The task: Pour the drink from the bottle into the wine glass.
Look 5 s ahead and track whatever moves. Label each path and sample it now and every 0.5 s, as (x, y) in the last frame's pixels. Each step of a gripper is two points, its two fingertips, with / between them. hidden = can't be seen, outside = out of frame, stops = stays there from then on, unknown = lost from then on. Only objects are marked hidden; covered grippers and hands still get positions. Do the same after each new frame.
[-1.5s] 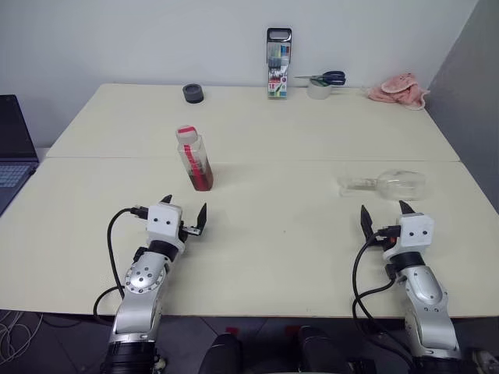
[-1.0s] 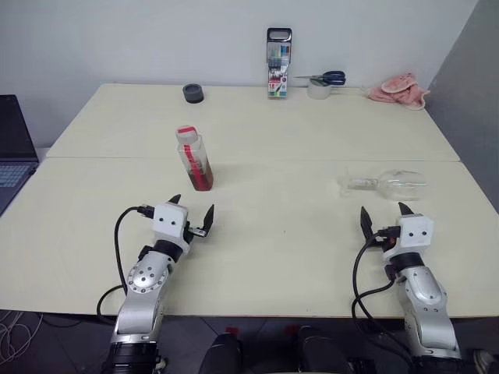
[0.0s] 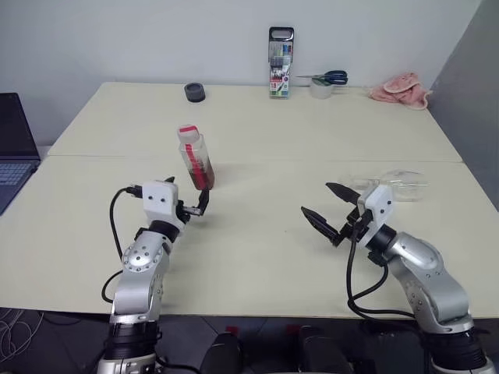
clear drink bottle with red stripe: (196, 161) (196, 160) (197, 159) (205, 162) (241, 175) (281, 191) (289, 193) (292, 196) (288, 196) (289, 193) (291, 191)
translucent bottle cap with red stripe: (188, 132) (188, 132) (188, 131) (197, 134) (237, 148) (282, 164) (292, 167) (298, 171) (293, 170) stops
left gripper: (174, 177)/(207, 187) (178, 162)/(211, 170) (182, 147)/(214, 153) (194, 141)/(223, 146) (237, 155)/(259, 163) (284, 171)/(298, 187) (295, 175)/(305, 192) (303, 181)/(310, 199) (299, 179)/(306, 198) (300, 177)/(308, 195) (302, 176)/(310, 195)
right gripper: (301, 206)/(326, 184) (295, 207)/(318, 181) (290, 208)/(309, 179) (287, 207)/(304, 176) (290, 199)/(310, 169) (289, 185)/(313, 155) (284, 177)/(304, 156) (279, 178)/(292, 160) (286, 187)/(306, 155) (278, 167)/(311, 145) (275, 164)/(303, 145)

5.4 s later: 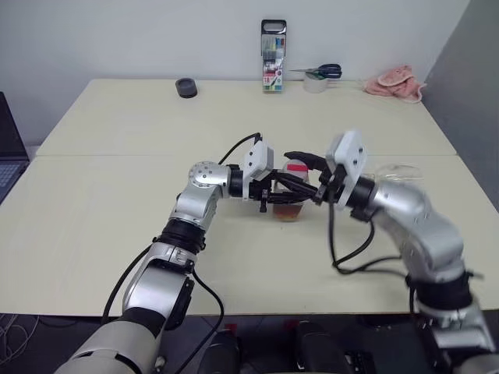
clear drink bottle with red stripe: (290, 191) (285, 189) (288, 182) (285, 183) (282, 183) stops
translucent bottle cap with red stripe: (296, 169) (289, 164) (294, 158) (290, 158) (287, 158) stops
left gripper: (302, 177)/(310, 196) (295, 172)/(302, 190) (299, 167)/(307, 185) (296, 167)/(305, 185) (294, 168)/(302, 186) stops
right gripper: (274, 175)/(284, 154) (286, 175)/(308, 143) (282, 159)/(320, 145) (278, 162)/(304, 146) (274, 165)/(288, 146) (274, 179)/(295, 151) (271, 165)/(302, 141) (281, 164)/(313, 140) (291, 164)/(324, 141) (301, 163)/(334, 142) (304, 167)/(336, 144)

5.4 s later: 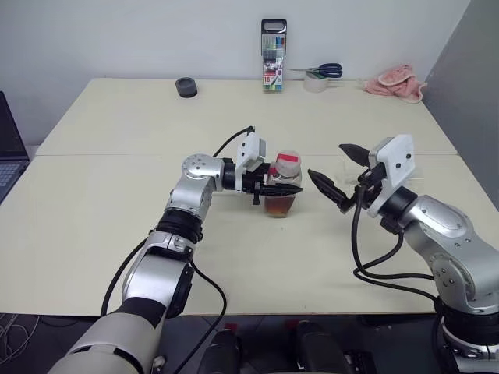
clear drink bottle with red stripe: (282, 186) (284, 184) (286, 185) (281, 189) (274, 192) (235, 182) (185, 170) (143, 161) (141, 162) stops
translucent bottle cap with red stripe: (288, 161) (289, 159) (291, 159) (310, 160) (334, 160) (343, 196) (336, 216) (328, 233) hidden hidden hidden
left gripper: (296, 171)/(303, 189) (297, 168)/(304, 187) (298, 171)/(305, 190) (293, 174)/(300, 192) (286, 176)/(294, 194) (240, 164)/(253, 177) (179, 149)/(199, 159) (129, 138)/(154, 144) (130, 155)/(161, 162) (131, 173)/(168, 180) (184, 186)/(212, 204)
right gripper: (308, 170)/(339, 146) (300, 178)/(325, 150) (280, 177)/(303, 147) (296, 170)/(316, 146) (321, 162)/(338, 146) (316, 190)/(331, 176) (284, 201)/(300, 178) (252, 210)/(268, 179) (252, 211)/(270, 181) (253, 213)/(271, 182) (296, 201)/(307, 193)

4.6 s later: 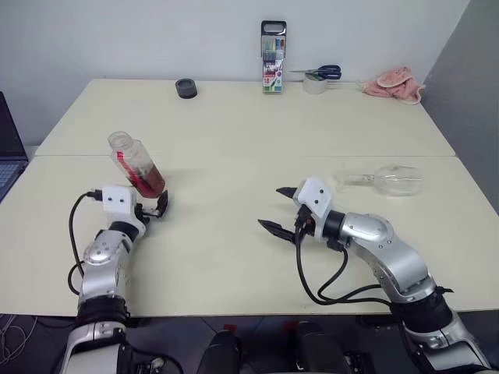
clear drink bottle with red stripe: (138, 165) (139, 165) (137, 166) (133, 167) (131, 168) (130, 169) (125, 174) (133, 170) (131, 171) (133, 171) (140, 167)
clear wine glass: (384, 180) (384, 180) (383, 180) (378, 178) (371, 172) (351, 157) (320, 163) (242, 169) (239, 171) (241, 170) (247, 169)
left gripper: (129, 184)/(167, 190) (198, 186)/(223, 207) (248, 187)/(260, 220) (255, 192)/(260, 228) (258, 196)/(259, 234) (248, 203)/(254, 238) (214, 210)/(231, 237) (177, 206)/(202, 230) (174, 194)/(199, 218) (175, 186)/(202, 208) (137, 213)/(173, 219)
right gripper: (257, 220)/(276, 190) (306, 196)/(315, 194) (345, 176)/(349, 190) (354, 166)/(356, 183) (353, 165)/(356, 177) (331, 168)/(335, 173) (309, 177)/(317, 178) (236, 187)/(247, 183) (231, 197)/(247, 185) (237, 210)/(255, 186) (253, 242)/(265, 207)

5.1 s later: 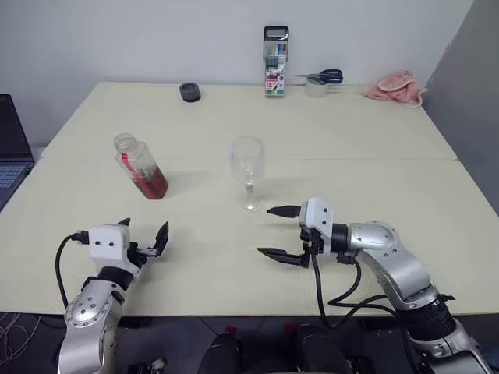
clear drink bottle with red stripe: (142, 166) (144, 165) (144, 165) (144, 165) (144, 165) (175, 138) (203, 114) (203, 111) (201, 107) (205, 99) (203, 94)
left gripper: (129, 218)/(168, 221) (128, 182)/(164, 193) (123, 176)/(158, 182) (121, 169)/(154, 175) (131, 161)/(161, 168) (168, 132)/(194, 142) (203, 104)/(225, 122) (217, 96)/(216, 119) (216, 93)/(213, 115) (218, 82)/(216, 106) (216, 77)/(214, 101)
right gripper: (257, 249)/(267, 211) (250, 248)/(260, 209) (247, 243)/(257, 205) (242, 236)/(253, 198) (236, 231)/(249, 190) (257, 212)/(274, 175) (276, 194)/(298, 161) (273, 188)/(296, 157) (282, 188)/(304, 154) (280, 189)/(301, 155) (278, 192)/(299, 157)

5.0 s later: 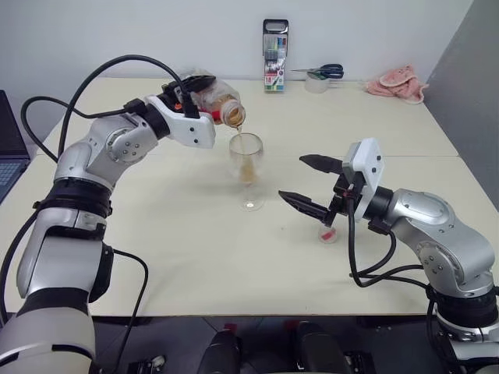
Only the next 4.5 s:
clear drink bottle with red stripe: (203, 94) (199, 87) (200, 80) (200, 78) (200, 76) (196, 88) (160, 117) (140, 166) (141, 169) (141, 171)
left gripper: (216, 77)/(214, 101) (210, 70)/(209, 93) (210, 64)/(209, 88) (212, 60)/(210, 85) (213, 58)/(211, 83) (202, 71)/(208, 93) (151, 115)/(176, 122) (129, 162)/(157, 169) (127, 178)/(160, 185) (122, 193)/(160, 199)
right gripper: (278, 192)/(299, 157) (276, 192)/(297, 158) (266, 196)/(288, 162) (264, 199)/(287, 166) (264, 201)/(286, 168) (262, 201)/(284, 167) (253, 210)/(272, 171) (241, 220)/(257, 179) (253, 228)/(270, 192) (267, 234)/(288, 206)

